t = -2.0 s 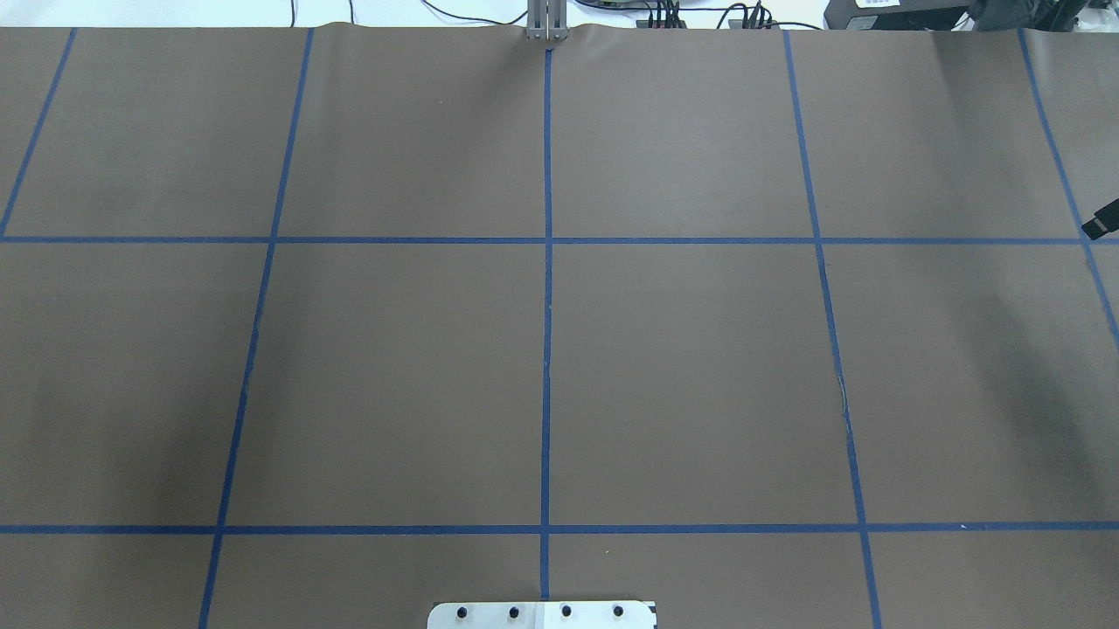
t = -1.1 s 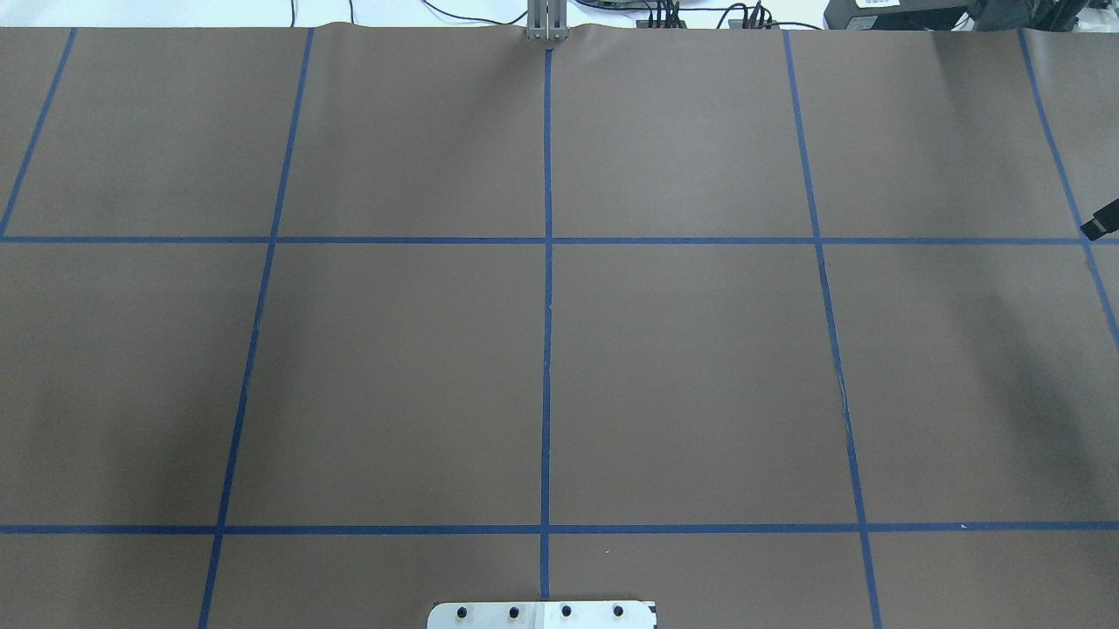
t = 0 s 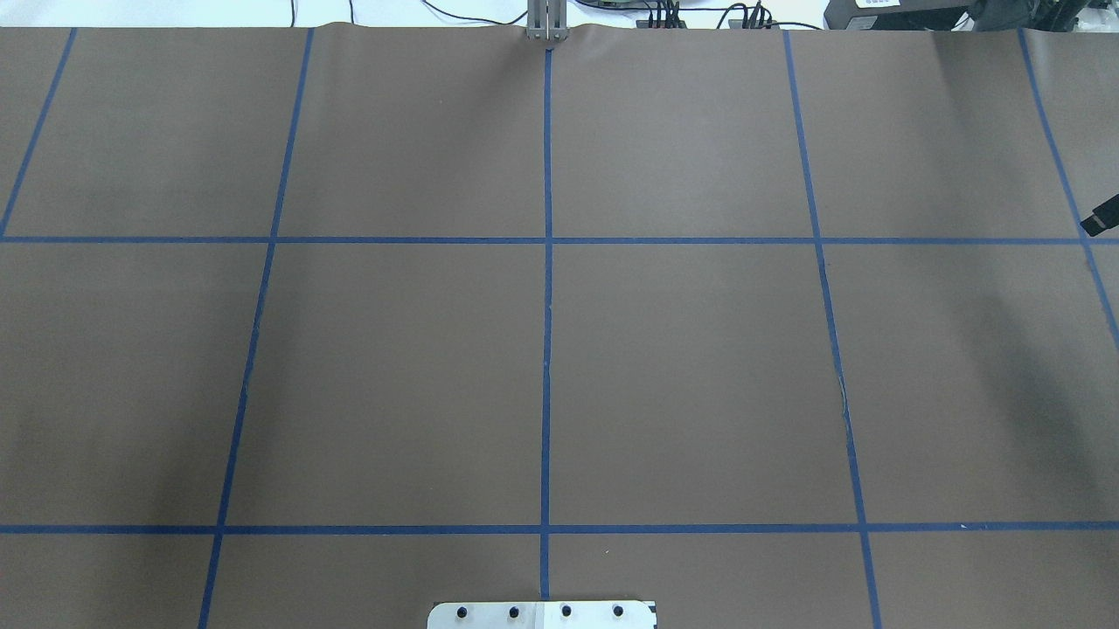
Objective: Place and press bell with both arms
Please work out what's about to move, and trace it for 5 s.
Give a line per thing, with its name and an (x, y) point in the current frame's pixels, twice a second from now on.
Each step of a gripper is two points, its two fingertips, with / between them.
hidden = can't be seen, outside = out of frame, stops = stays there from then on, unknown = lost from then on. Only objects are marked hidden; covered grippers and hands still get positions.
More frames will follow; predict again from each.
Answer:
robot's right gripper: (1090, 228)/outside (1089, 225)/outside (1090, 228)/outside (1087, 231)/outside (1072, 237)/outside (1059, 238)/(1108, 209) (1047, 235)/(1095, 205) (1044, 235)/(1091, 205) stops

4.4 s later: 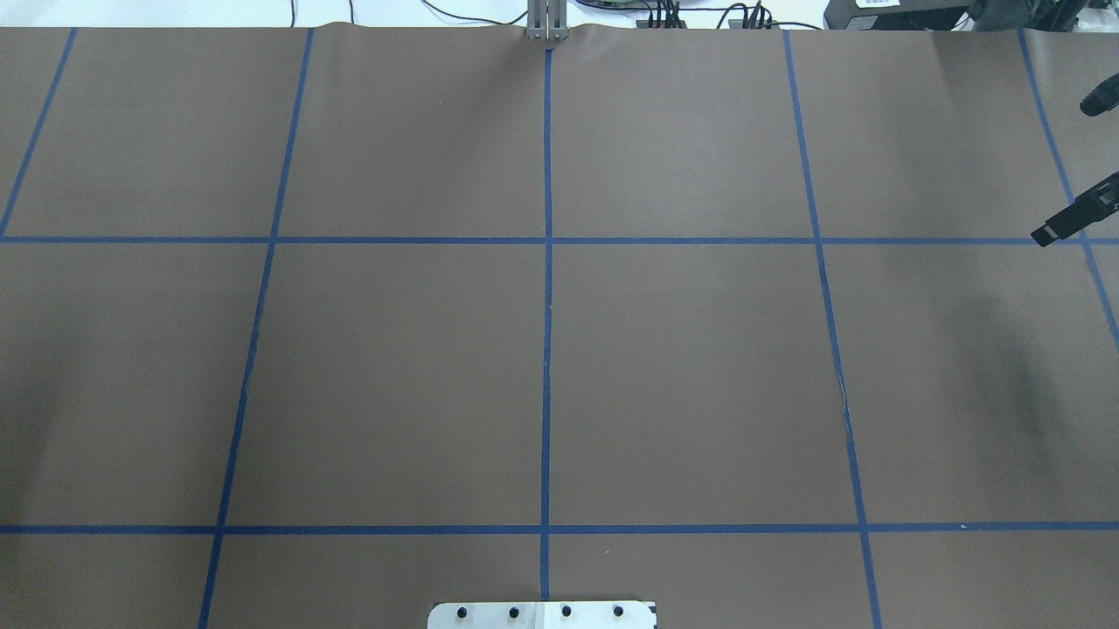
light blue bell: hidden hidden hidden hidden hidden hidden (117, 474) (325, 395) (475, 368) (562, 350) (556, 348)
robot's left gripper: outside outside outside outside outside outside (84, 483)/(130, 476) (307, 399)/(357, 389) (491, 357)/(539, 348) (541, 361)/(586, 352) (532, 355)/(577, 346)

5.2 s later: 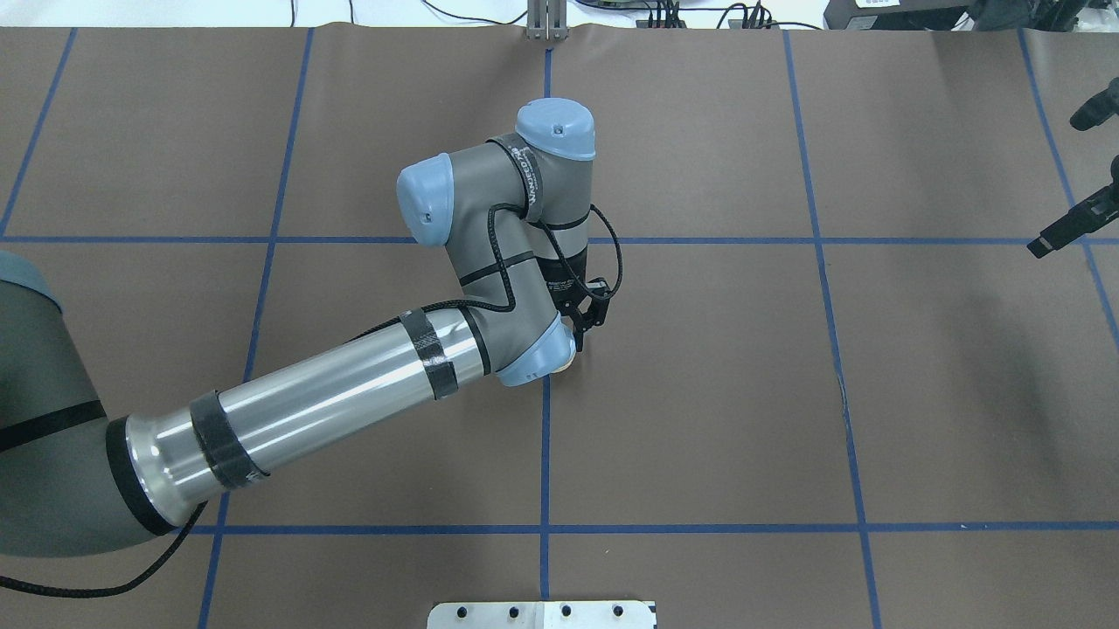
robot's left gripper: (529, 355)/(573, 347) (528, 358)/(571, 350) (522, 349)/(573, 339) (517, 325)/(577, 313) (417, 294)/(481, 278) (255, 279)/(320, 272) (204, 271)/(267, 268) (199, 270)/(263, 267) (194, 275)/(258, 272) stops
robot's right gripper: (1036, 251)/(1082, 222) (1034, 249)/(1080, 221) (1032, 247)/(1078, 219) (1026, 237)/(1071, 207) (923, 224)/(973, 198) (713, 258)/(774, 243) (592, 308)/(610, 308) (560, 333)/(560, 333) (552, 338)/(552, 338) (552, 339)/(552, 339) (561, 321)/(561, 321)

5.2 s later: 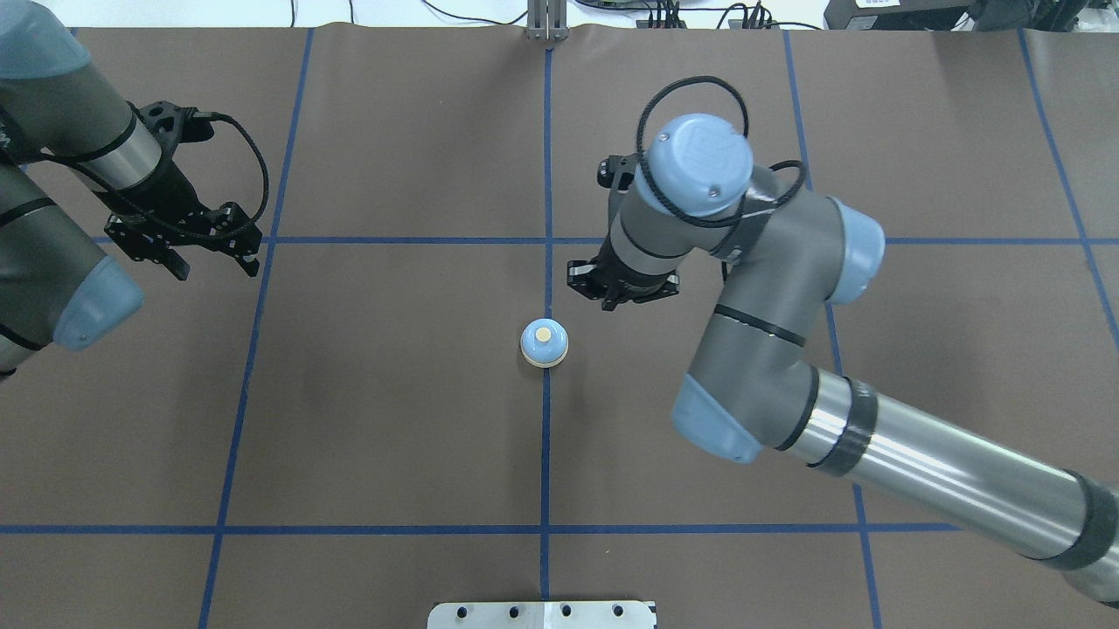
robot's left gripper: (187, 274)/(252, 271) (131, 265)/(195, 265) outside/(46, 268) outside outside outside outside outside outside outside outside
robot's right gripper: (608, 303)/(608, 303) (779, 266)/(779, 266) (987, 245)/(987, 245) outside outside outside outside outside outside outside outside

